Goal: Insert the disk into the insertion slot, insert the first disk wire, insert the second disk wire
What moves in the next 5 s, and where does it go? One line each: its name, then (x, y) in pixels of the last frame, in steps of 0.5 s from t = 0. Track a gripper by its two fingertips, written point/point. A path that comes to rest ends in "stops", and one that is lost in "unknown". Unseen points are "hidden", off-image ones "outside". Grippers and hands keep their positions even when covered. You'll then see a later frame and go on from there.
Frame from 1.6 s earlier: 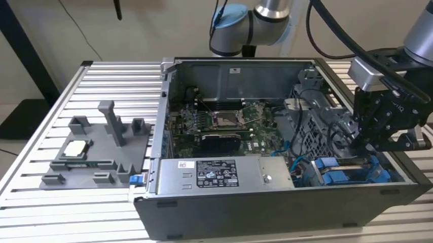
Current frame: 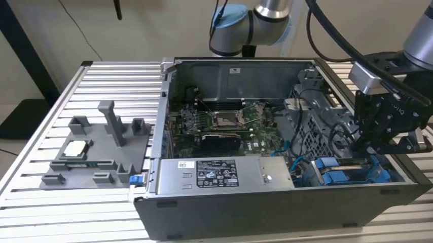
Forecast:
gripper: (359, 152)/(362, 156) (358, 153)/(361, 157) (358, 153)/(361, 157) (358, 153)/(361, 157) (358, 153)/(361, 157) (359, 153)/(362, 157) (358, 154)/(361, 158) (357, 155)/(360, 160) (357, 149)/(364, 159) (362, 142)/(370, 152) (368, 134)/(376, 145)

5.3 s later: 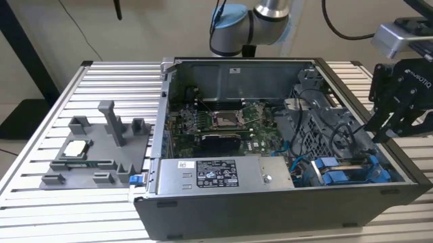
gripper: (371, 130)/(379, 141) (372, 129)/(380, 140) (373, 129)/(381, 140) (376, 129)/(384, 140) (380, 129)/(388, 139) (381, 128)/(389, 139) (379, 126)/(387, 136) (379, 125)/(387, 135) (378, 125)/(386, 135) (377, 123)/(383, 132) (380, 126)/(382, 129)

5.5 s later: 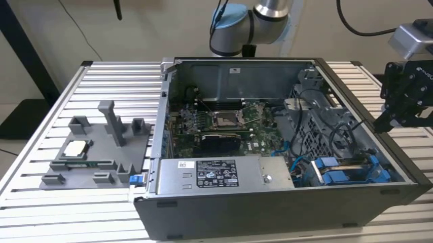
thin black disk cable: (347, 130) (344, 129) (340, 128) (336, 127) (332, 126) (331, 126) stops
gripper: (380, 126)/(382, 129) (376, 127)/(378, 129) (368, 127)/(370, 129) (358, 127)/(360, 130) (352, 128)/(354, 130) (349, 128)/(351, 131) (349, 128)/(351, 131) (349, 129)/(350, 131) (347, 132)/(349, 134) stops

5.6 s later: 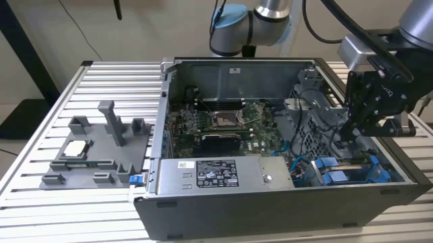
gripper: (346, 135)/(348, 138) (345, 136)/(347, 139) (345, 136)/(347, 139) (345, 136)/(347, 139) (345, 137)/(346, 140) (343, 139)/(345, 142) (345, 142)/(346, 144) (346, 145)/(348, 148) (348, 147)/(349, 150) stops

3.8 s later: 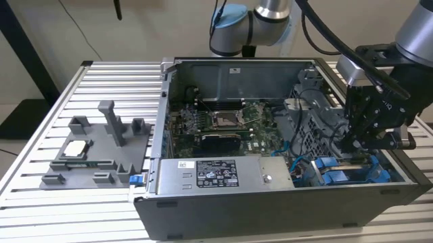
gripper: (347, 147)/(349, 149) (348, 148)/(350, 151) (349, 149)/(350, 152) (350, 150)/(352, 153) (351, 151)/(353, 154) (351, 152)/(352, 155) (351, 153)/(353, 156) (351, 153)/(352, 156) (350, 155)/(351, 157) (348, 153)/(352, 159) (352, 147)/(355, 154)

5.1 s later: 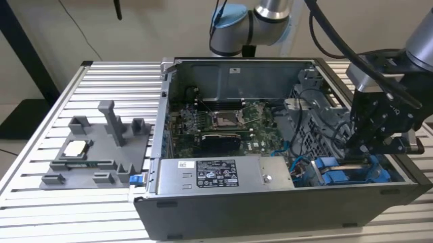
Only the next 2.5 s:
gripper: (352, 147)/(356, 154) (354, 144)/(358, 151) (356, 141)/(361, 147) (359, 137)/(363, 144) (360, 135)/(365, 142) (361, 134)/(366, 141)

